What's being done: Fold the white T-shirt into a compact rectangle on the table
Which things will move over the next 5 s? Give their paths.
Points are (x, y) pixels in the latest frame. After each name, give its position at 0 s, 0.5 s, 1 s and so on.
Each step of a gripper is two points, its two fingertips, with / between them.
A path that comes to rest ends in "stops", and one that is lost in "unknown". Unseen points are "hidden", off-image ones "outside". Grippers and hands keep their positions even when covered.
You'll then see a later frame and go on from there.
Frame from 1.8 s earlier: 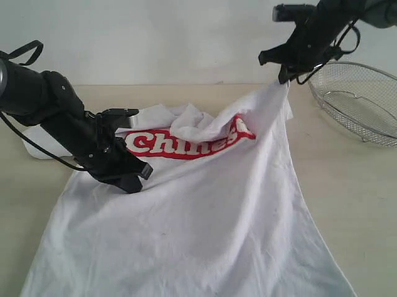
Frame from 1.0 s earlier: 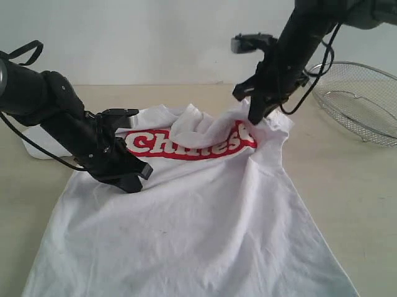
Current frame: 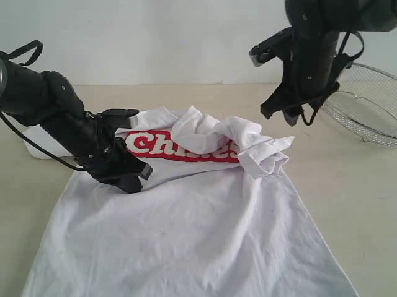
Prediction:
robot's left gripper: (138, 191)/(140, 192) (138, 191)/(140, 192) (138, 191)/(140, 192) (138, 191)/(140, 192) (138, 191)/(140, 192) (138, 191)/(140, 192) (138, 191)/(140, 192) (138, 191)/(140, 192) (138, 193)/(140, 193) (150, 154)/(152, 154) (153, 154)/(155, 155)
robot's right gripper: (288, 123)/(310, 108) (298, 116)/(314, 122) (275, 133)/(288, 143) (272, 147)/(283, 158) (263, 141)/(287, 164) (265, 139)/(282, 156) (272, 141)/(272, 142) (232, 121)/(232, 121) (222, 189)/(222, 189) (206, 211)/(206, 211) (227, 158)/(227, 158)

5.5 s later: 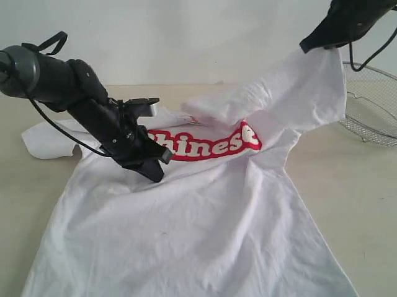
white T-shirt with red logo: (195, 202) (195, 205) (195, 205) (195, 205) (195, 205) (193, 204) (188, 206) (183, 209) stops
robot's left gripper: (160, 178)/(162, 179) (165, 178)/(166, 179) (181, 199)/(182, 199) (224, 257)/(225, 258) (231, 285)/(232, 286) outside (239, 258)/(241, 260) (184, 203)/(186, 204) (189, 183)/(191, 184) (245, 140)/(246, 141) (267, 150)/(269, 151)
robot's right gripper: (325, 45)/(325, 45) (328, 64)/(328, 64) (328, 64)/(328, 64) (328, 66)/(328, 66) (328, 68)/(329, 68) (329, 76)/(329, 76) (278, 78)/(278, 78) (230, 108)/(230, 108) (217, 153)/(240, 136) (275, 91)/(293, 77) (281, 106)/(281, 106)

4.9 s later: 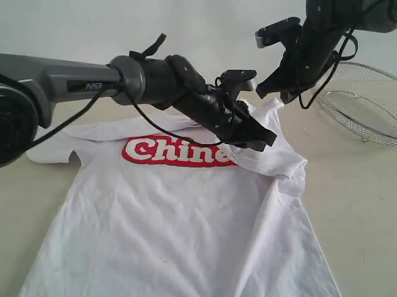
robot's left gripper: (266, 144)/(268, 145) (261, 164)/(263, 165) (261, 166)/(263, 166) (262, 167)/(263, 167) (261, 170)/(263, 170) (260, 174)/(262, 175) (260, 174)/(262, 175) (269, 181)/(271, 182) (276, 166)/(277, 167) (289, 235)/(290, 237) (282, 263)/(284, 265)
robot's right gripper: (285, 100)/(285, 100) (272, 114)/(272, 114) (282, 88)/(282, 88) (269, 119)/(270, 119) (248, 69)/(249, 69) (270, 93)/(271, 93) (256, 102)/(256, 102) (269, 103)/(269, 103) (286, 87)/(286, 87) (274, 119)/(274, 119) (274, 120)/(274, 120)

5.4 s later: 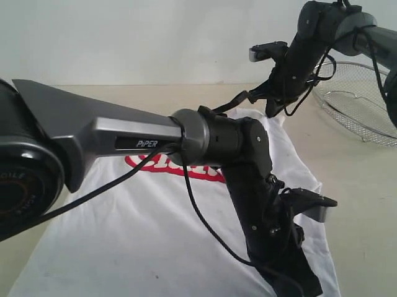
white T-shirt with red logo: (183, 213) (183, 214) (183, 214) (183, 213) (183, 213) (183, 213) (182, 212) (179, 209) (178, 206) stops
robot's left gripper: outside outside outside outside (301, 220)/(303, 222) (159, 138)/(161, 139) (147, 133)/(149, 134) (141, 110)/(143, 111) (142, 100)/(144, 101) (154, 94)/(155, 95) (148, 123)/(149, 123)
robot's right gripper: (269, 115)/(269, 115) (276, 120)/(276, 120) (275, 131)/(275, 131) (289, 107)/(289, 107) (286, 79)/(286, 79) (259, 133)/(259, 133) (260, 143)/(261, 143) (269, 151)/(269, 151) (268, 151)/(269, 151) (266, 140)/(266, 140) (281, 138)/(281, 138)

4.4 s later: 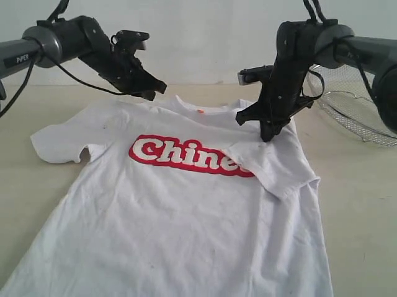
white T-shirt with red logo: (178, 205) (180, 205) (181, 204) (190, 202) (197, 200) stops
robot's left gripper: (152, 97)/(153, 97) (148, 115)/(149, 115) (149, 131)/(150, 131) (152, 126)/(153, 126) (121, 92)/(122, 92) (65, 111)/(67, 110) (28, 146)/(30, 145) (25, 121)/(26, 119) (26, 143)/(43, 125) (56, 137)/(65, 128) (67, 110)/(68, 109)
robot's right gripper: (266, 141)/(267, 141) (283, 134)/(283, 134) (277, 134)/(277, 134) (292, 117)/(292, 117) (276, 82)/(276, 82) (260, 86)/(260, 86) (239, 80)/(239, 80) stops

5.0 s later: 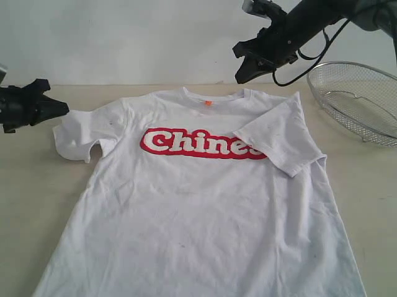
robot's left gripper: (67, 110)/(68, 109) (44, 124)/(56, 116) (48, 126)/(67, 114) (78, 130)/(87, 124) (83, 106)/(84, 105) (140, 108)/(142, 108) (162, 133)/(164, 132) (155, 98)/(173, 93) (110, 113)/(112, 112) (118, 120)/(120, 119) (123, 115)/(125, 115)
robot's right gripper: (238, 80)/(238, 80) (238, 80)/(238, 80) (238, 80)/(238, 80) (238, 80)/(238, 80) (238, 80)/(238, 80) (238, 80)/(238, 80) (235, 78)/(235, 78) (211, 75)/(211, 75) (166, 119)/(166, 119) (175, 124)/(175, 124) (196, 124)/(196, 123)

